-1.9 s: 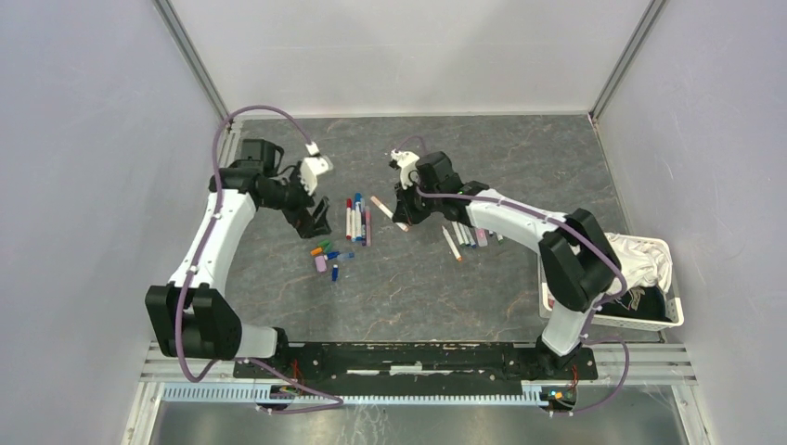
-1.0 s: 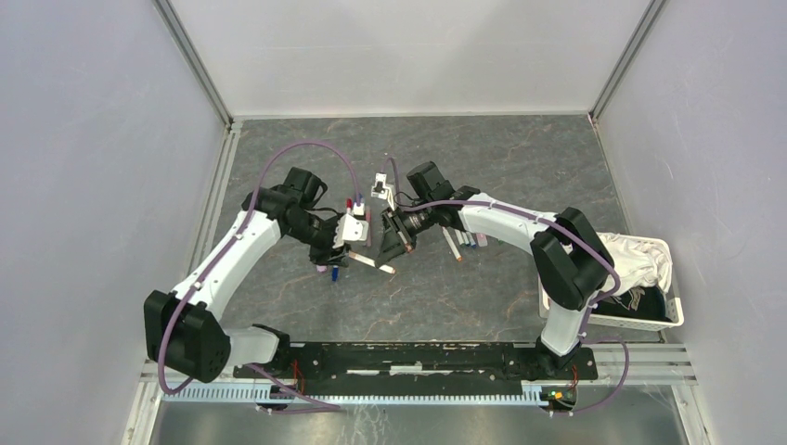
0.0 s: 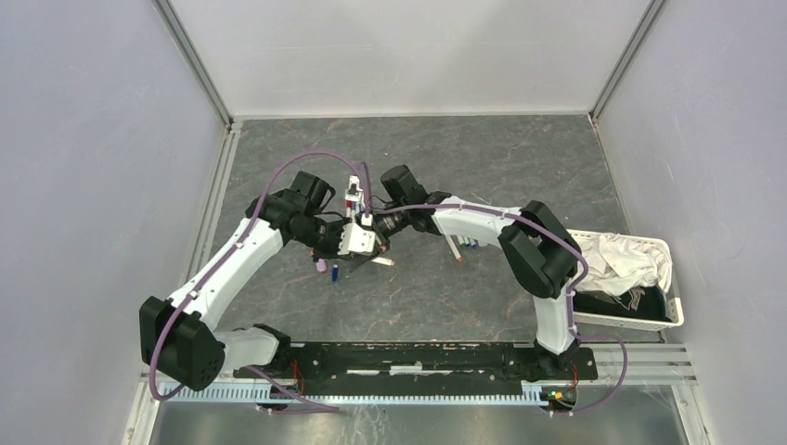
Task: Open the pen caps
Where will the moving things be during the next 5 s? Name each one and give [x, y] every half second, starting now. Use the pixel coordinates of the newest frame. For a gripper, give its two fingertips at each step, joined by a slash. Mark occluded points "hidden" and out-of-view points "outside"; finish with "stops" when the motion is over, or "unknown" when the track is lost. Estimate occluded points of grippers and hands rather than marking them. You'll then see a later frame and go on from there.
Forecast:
white marker with peach end: [371, 258] [414, 273] [427, 262] [441, 251] [447, 244] stops
pink pen: hidden [368, 225] [368, 225] [368, 225] [368, 225] [368, 225] [368, 225] [368, 225] [381, 227] [395, 238] [388, 252]
translucent pink cap: hidden [368, 211] [368, 211] [368, 211] [368, 211] [368, 211] hidden hidden hidden [387, 231] hidden
robot's left gripper: [351, 254]/[350, 257] [334, 240]/[334, 243] [348, 265]/[348, 268] [347, 260]/[346, 273] [350, 213]/[353, 246] [324, 165]/[345, 198] [319, 174]/[344, 203] [319, 182]/[343, 210] [319, 183]/[342, 211] [326, 198]/[344, 228] [348, 234]/[349, 265]
robot's right gripper: [352, 267]/[352, 266] [395, 282]/[395, 281] [430, 230]/[432, 229] [442, 223]/[444, 222] [442, 225]/[449, 223] [416, 213]/[427, 209] [369, 220]/[378, 216] [366, 219]/[373, 216] [376, 219]/[379, 218] [394, 234]/[395, 233] [371, 256]/[372, 255]

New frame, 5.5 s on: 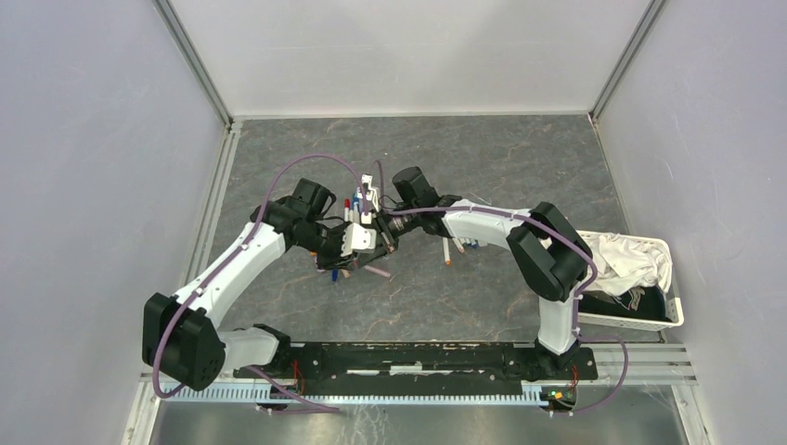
pink pen: [371, 268] [370, 268] [375, 261] [412, 268] [433, 246] [445, 236] [449, 236] [449, 236] [449, 236] hidden hidden
robot's left gripper: [355, 259]/[354, 268] [352, 267]/[352, 268] [354, 255]/[354, 257] [322, 240]/[321, 241] [338, 259]/[338, 261] [340, 251]/[339, 270] [342, 206]/[346, 239] [326, 188]/[338, 219] [295, 176]/[318, 198] [269, 188]/[294, 201] [269, 184]/[294, 199]
robot's right gripper: [359, 264]/[359, 264] [360, 270]/[361, 269] [368, 260]/[368, 260] [402, 271]/[402, 271] [423, 241]/[423, 241] [443, 228]/[443, 228] [441, 230]/[447, 228] [414, 223]/[424, 219] [356, 218]/[375, 210] [337, 215]/[366, 204] [342, 218]/[371, 207]

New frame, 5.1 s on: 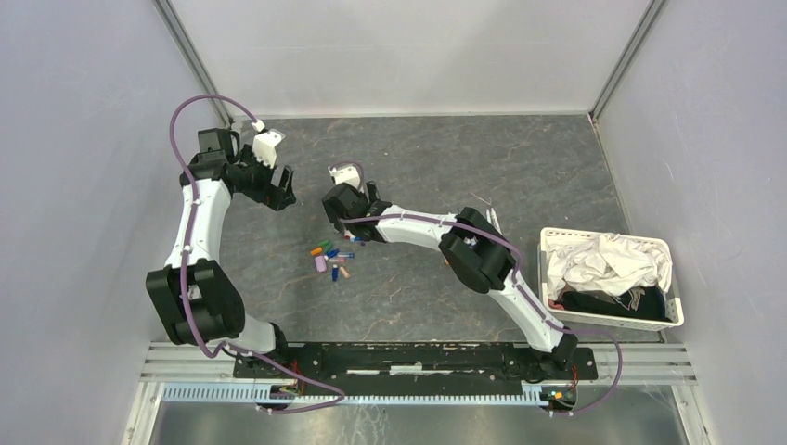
thin dark blue pen: [359, 225] hidden hidden hidden [392, 211] [394, 214] [397, 219] [398, 227] [390, 257] [387, 269] [387, 271]
clear cap: hidden hidden hidden hidden hidden hidden hidden [382, 213] [373, 248] hidden hidden
white marker with blue tip: [353, 221] hidden hidden [382, 220] stops
white marker with red cap: [344, 220] hidden hidden [387, 231] stops
robot's left gripper: [269, 184]/[294, 199] [272, 187]/[296, 202] [277, 191]/[299, 207] [280, 196]/[301, 212] [284, 197]/[304, 213] [288, 197]/[307, 214] [300, 200]/[317, 218] [332, 219]/[338, 247] [359, 244]/[353, 274] [363, 259]/[361, 265] [362, 267]/[362, 267]
robot's right gripper: [343, 218]/[372, 207] [359, 224]/[384, 216] [389, 233]/[405, 228] [383, 222]/[406, 212] [379, 202]/[386, 198] [386, 204]/[394, 201] [404, 213]/[404, 213] [392, 224]/[392, 224] [384, 262]/[384, 262] [377, 267]/[377, 267] [362, 280]/[363, 280]

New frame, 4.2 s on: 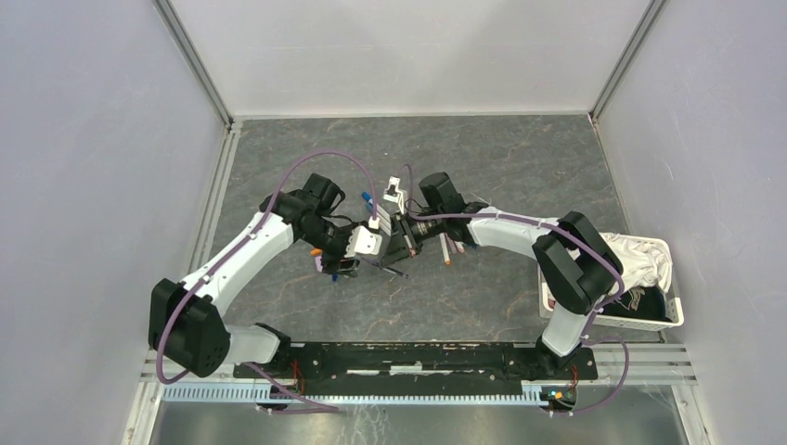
thin dark blue pen: [387, 268] [387, 270] [395, 274] [427, 278] [432, 254] [430, 249] [434, 250] stops
clear cap: [370, 261] hidden hidden hidden hidden [346, 252] stops
robot's left gripper: [363, 253]/[357, 275] [362, 264]/[362, 265] [362, 264]/[362, 264] [327, 234]/[327, 234] [347, 244]/[347, 244] [349, 249]/[349, 251] [348, 248]/[347, 256] [351, 207]/[353, 225] [331, 178]/[344, 213] [329, 176]/[344, 209] [327, 173]/[344, 205]
robot's right gripper: [380, 265]/[380, 265] [371, 270]/[374, 268] [365, 279]/[365, 278] [403, 291]/[403, 291] [419, 244]/[421, 243] [423, 238]/[428, 237] [430, 238]/[434, 236] [410, 210]/[424, 203] [384, 207]/[390, 203] [383, 212]/[391, 206] [385, 217]/[393, 211]

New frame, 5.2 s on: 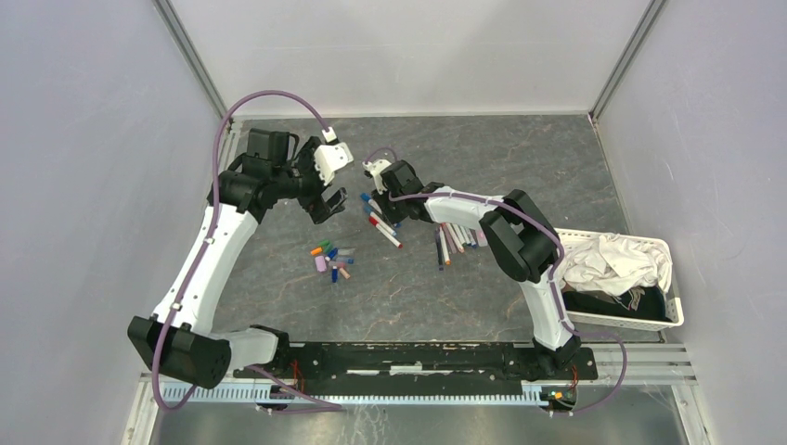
long white marker with blue end: [381, 213] [384, 229] [382, 253] [381, 264] [381, 268] [388, 265] [413, 257] [433, 248] [435, 250] stops
large blue cap: [365, 197] [366, 215] [361, 241] hidden hidden hidden hidden hidden hidden [339, 246] [339, 246]
robot's left gripper: [328, 174]/[345, 206] [337, 190]/[348, 222] [350, 220]/[346, 255] [356, 249]/[351, 267] [356, 261]/[354, 265] [357, 256]/[355, 260] [332, 231]/[331, 235] [341, 236]/[341, 242] [340, 226]/[344, 252] [330, 156]/[345, 189] [331, 157]/[351, 185]
robot's right gripper: [386, 216]/[390, 213] [403, 218]/[403, 218] [393, 264]/[393, 264] [386, 267]/[386, 267] [374, 275]/[377, 270] [372, 274]/[372, 272] [406, 279]/[407, 278] [424, 245]/[427, 245] [420, 245]/[423, 244] [429, 246]/[436, 244] [415, 228]/[430, 221]

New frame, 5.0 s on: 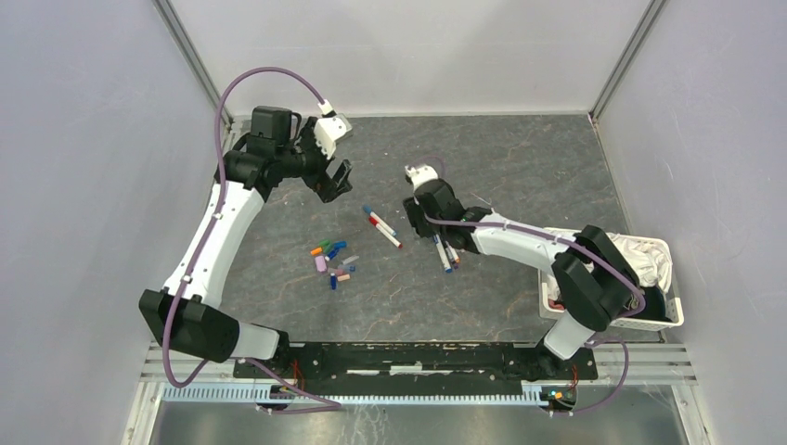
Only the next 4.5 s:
white marker with blue tip: [380, 221] [380, 221] [381, 221] [385, 229] [375, 262] [371, 263] [376, 266] [383, 271] [416, 265] [422, 254]
small light blue cap: [366, 209] [366, 209] [367, 210] [371, 218] [358, 252] hidden hidden hidden hidden hidden
white marker with red cap: [385, 232] [382, 235] [373, 245] stops
robot's left gripper: [331, 158]/[352, 186] [329, 165]/[350, 189] [329, 173]/[350, 196] [338, 211]/[345, 241] [352, 242]/[348, 268] [354, 254]/[352, 263] [353, 263]/[353, 264] [343, 249]/[342, 251] [337, 243]/[337, 245] [346, 249]/[346, 254]
robot's right gripper: [412, 225]/[427, 218] [385, 225]/[393, 219] [387, 225]/[389, 223] [391, 232]/[391, 232] [383, 266]/[383, 266] [378, 267]/[378, 267] [364, 275]/[365, 274] [379, 281]/[380, 281] [408, 269]/[409, 269] [417, 254]/[423, 252]

